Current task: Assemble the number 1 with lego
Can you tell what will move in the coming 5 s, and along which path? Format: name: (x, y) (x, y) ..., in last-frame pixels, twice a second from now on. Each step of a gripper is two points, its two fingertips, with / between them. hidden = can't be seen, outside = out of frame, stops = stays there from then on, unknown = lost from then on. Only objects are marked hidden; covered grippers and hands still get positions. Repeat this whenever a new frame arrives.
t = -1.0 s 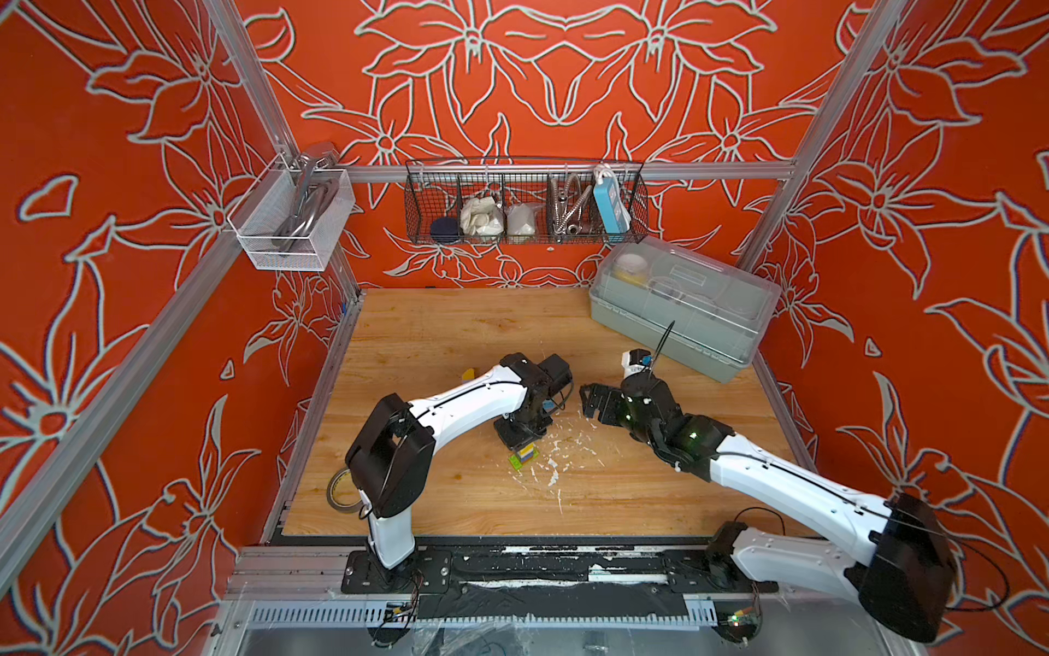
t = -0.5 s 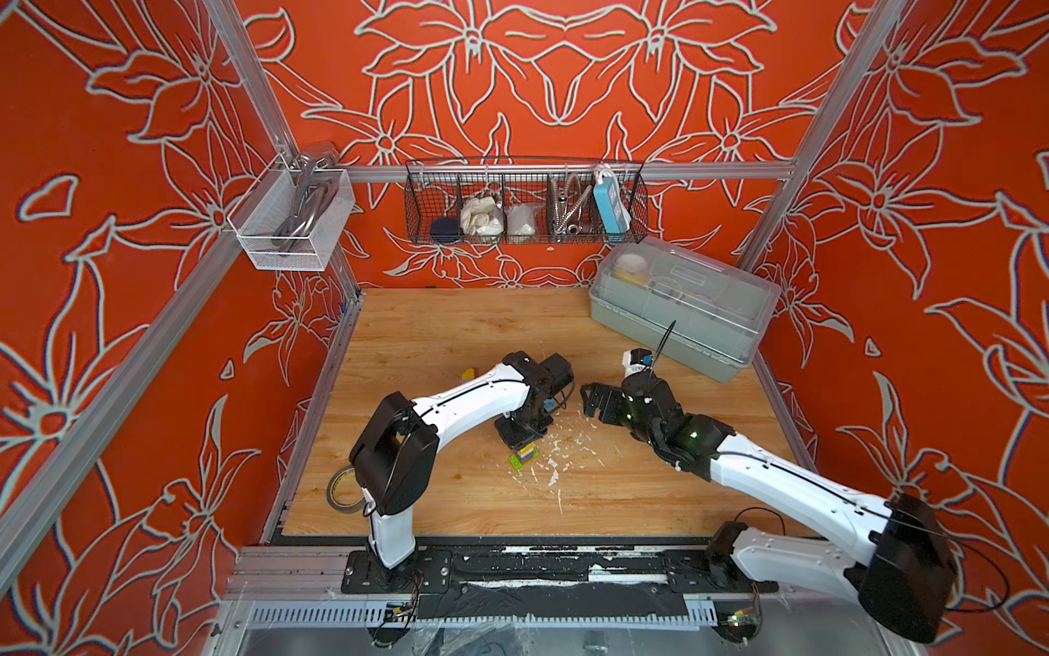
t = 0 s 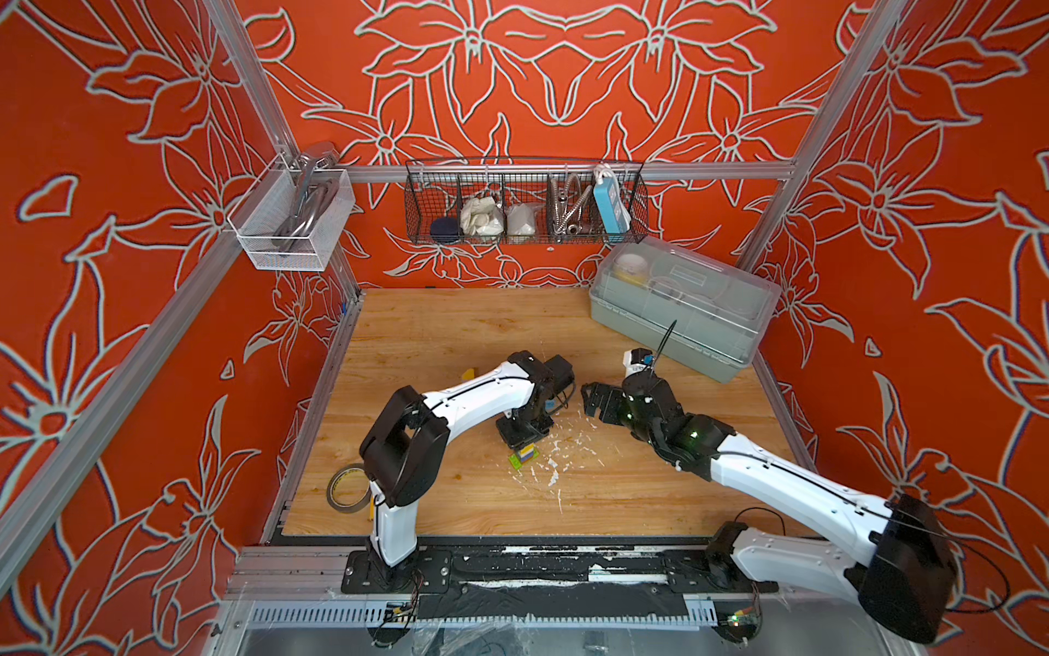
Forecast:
lego tower with lime base: (523, 449) (523, 449) (523, 449) (523, 449) (523, 449) (524, 449) (528, 444) (595, 412) (600, 408) (598, 403) (596, 400)
robot's left gripper: (515, 450)/(530, 442) (509, 443)/(539, 429) (465, 440)/(509, 417) (452, 467)/(488, 448) (450, 459)/(480, 441) (452, 456)/(481, 439) stops
robot's right gripper: (583, 387)/(620, 394) (583, 387)/(620, 393) (573, 417)/(604, 413) (535, 475)/(563, 455) (514, 458)/(544, 440) (517, 454)/(539, 442) (523, 446)/(537, 440) (589, 407)/(604, 406) (591, 400)/(605, 397) (590, 394)/(603, 391) (586, 392)/(599, 389)

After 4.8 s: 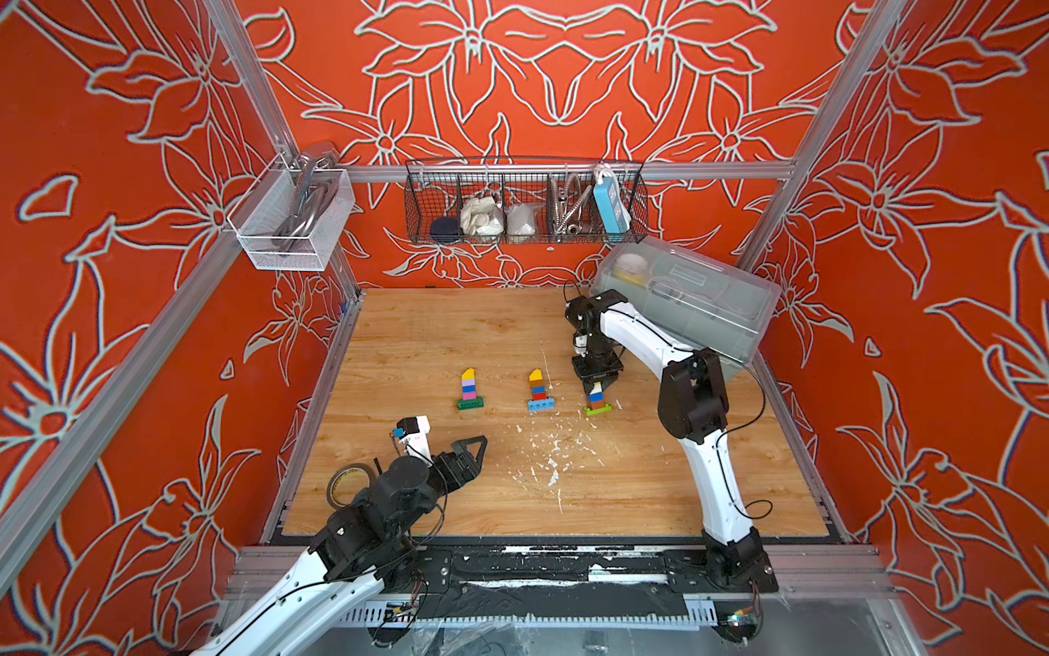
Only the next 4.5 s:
robot's left gripper: (456, 454)/(485, 439) (457, 454)/(485, 439) (457, 454)/(485, 439) (466, 460)/(498, 444) (471, 455)/(503, 440) (467, 453)/(500, 438) (417, 398)/(461, 383) (385, 398)/(426, 384) (400, 388)/(441, 383) (401, 394)/(440, 389)
robot's right gripper: (588, 394)/(601, 391) (585, 393)/(599, 390) (585, 397)/(604, 395) (593, 436)/(609, 437) (585, 409)/(600, 410) (601, 411)/(620, 412) (658, 390)/(704, 394) (694, 394)/(741, 406) (681, 388)/(726, 393) (673, 385)/(716, 387)

